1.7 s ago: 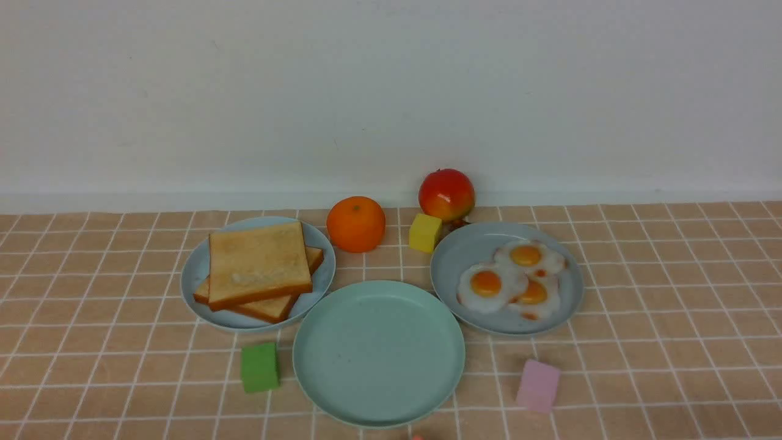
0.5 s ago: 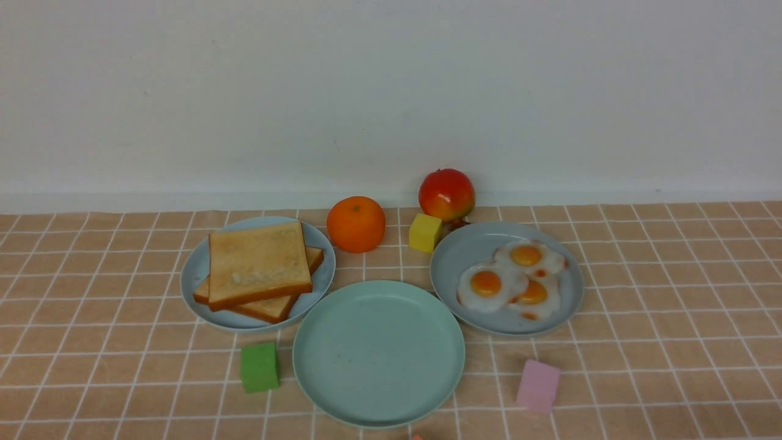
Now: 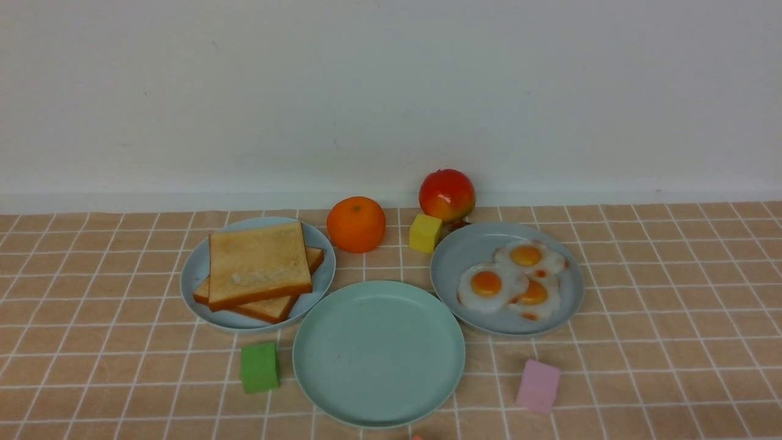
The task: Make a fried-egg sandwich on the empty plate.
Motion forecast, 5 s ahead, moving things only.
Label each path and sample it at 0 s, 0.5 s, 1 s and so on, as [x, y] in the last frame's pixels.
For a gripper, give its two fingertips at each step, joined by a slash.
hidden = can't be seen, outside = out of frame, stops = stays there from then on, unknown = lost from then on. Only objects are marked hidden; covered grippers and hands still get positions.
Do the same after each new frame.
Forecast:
toast slice: [259, 263] [259, 263] [259, 263] [259, 263] [259, 263] [259, 263] [261, 263] [288, 243] [337, 283] [384, 348] [381, 348]
robot's left gripper: outside outside outside outside [34, 286]/[45, 279] [180, 265]/[190, 259] [214, 288]/[234, 278] [219, 252]/[221, 251] [337, 333]/[340, 332] [340, 357]/[345, 356] [315, 325]/[356, 317]
robot's right gripper: outside outside outside outside [773, 216]/outside [648, 299]/[675, 293] [654, 326]/[681, 320] [657, 335]/[683, 328] [662, 334]/[689, 326] [663, 335]/[689, 327] [654, 298]/[680, 291]

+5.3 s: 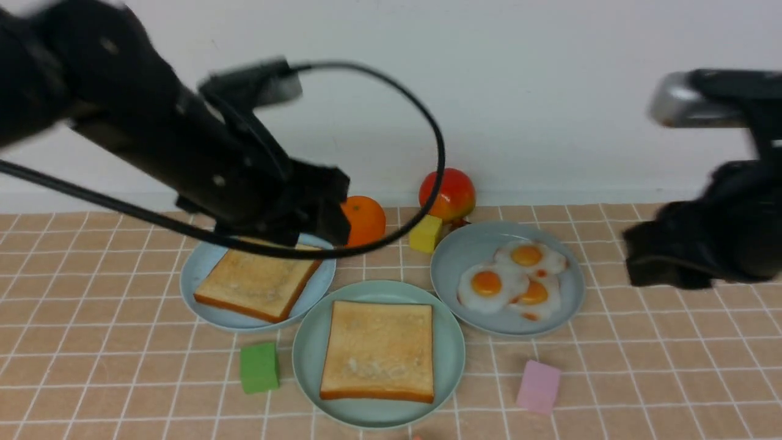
robot's left gripper: [301, 243]/[347, 241] [281, 315]/[281, 315] [294, 315]/[294, 315] [296, 314]/[296, 314] [296, 319]/[296, 319] [294, 328]/[296, 329] [294, 330]/[296, 331] [293, 330]/[297, 331] [291, 330]/[296, 332] [257, 336]/[264, 338] [258, 347]/[266, 350]
robot's right gripper: [632, 273]/[663, 270] [553, 259]/[580, 264] [517, 266]/[547, 278] [511, 277]/[531, 288] [521, 278]/[521, 278] [529, 268]/[534, 270] [501, 262]/[522, 271] [499, 272]/[516, 278] [518, 260]/[542, 266] [468, 267]/[497, 284] [483, 282]/[506, 304]

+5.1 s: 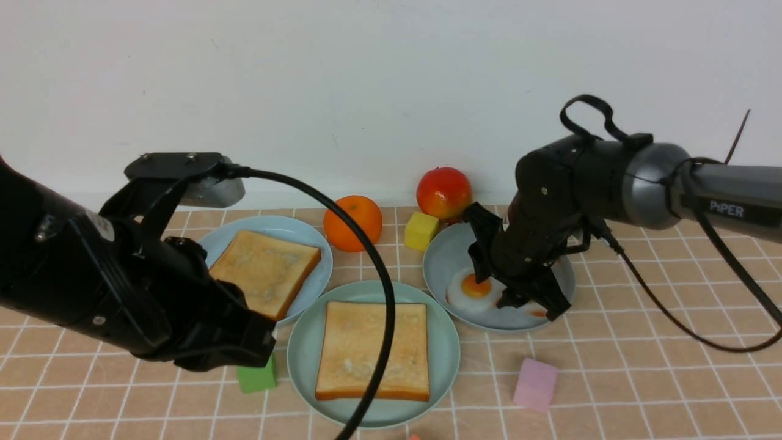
toast slice: [257, 275] [257, 275] [257, 275] [257, 275] [257, 275] [257, 275] [257, 275] [257, 275] [257, 275] [257, 275] [254, 253]
fried egg: [481, 288] [480, 288] [479, 286] [472, 267] [436, 259] [363, 320] [368, 344] stops
robot's left gripper: [257, 348]/[266, 351] [257, 349]/[265, 352] [257, 349]/[266, 352] [256, 349]/[266, 352] [257, 349]/[268, 352] [258, 348]/[270, 352] [259, 345]/[272, 349] [217, 271]/[230, 267] [207, 234]/[234, 231] [219, 269]/[244, 268] [218, 215]/[220, 215]
robot's right gripper: [483, 279]/[503, 302] [499, 288]/[517, 308] [498, 294]/[505, 303] [515, 284]/[517, 286] [466, 258]/[468, 260] [393, 333]/[396, 334] [393, 313]/[414, 319] [477, 231]/[494, 224] [482, 256]/[482, 256] [504, 302]/[504, 302] [505, 303]/[505, 303]

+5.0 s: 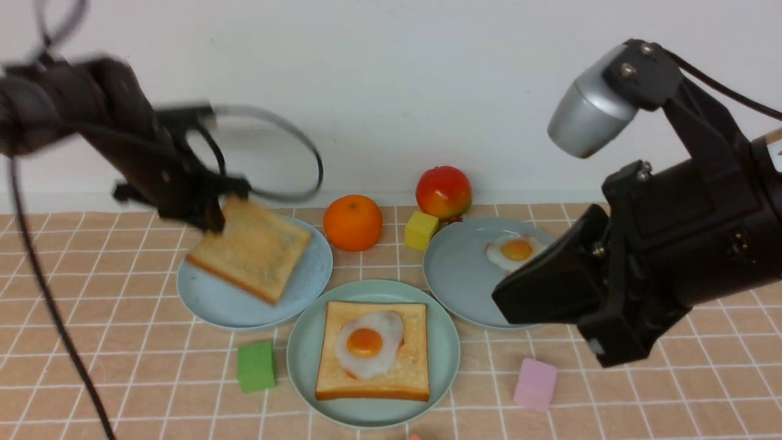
toast slice: [249, 249] [326, 299] [377, 333] stops
robot's left gripper: [219, 226]/[221, 226] [298, 254]/[299, 253] [333, 334]/[337, 332] [306, 325]/[342, 313] [271, 287]/[294, 285] outside outside outside outside outside outside
robot's right gripper: [504, 302]/[505, 302] [510, 309]/[511, 307] [519, 319]/[521, 317] [521, 291]/[523, 288] [736, 197]/[742, 195] outside outside stops

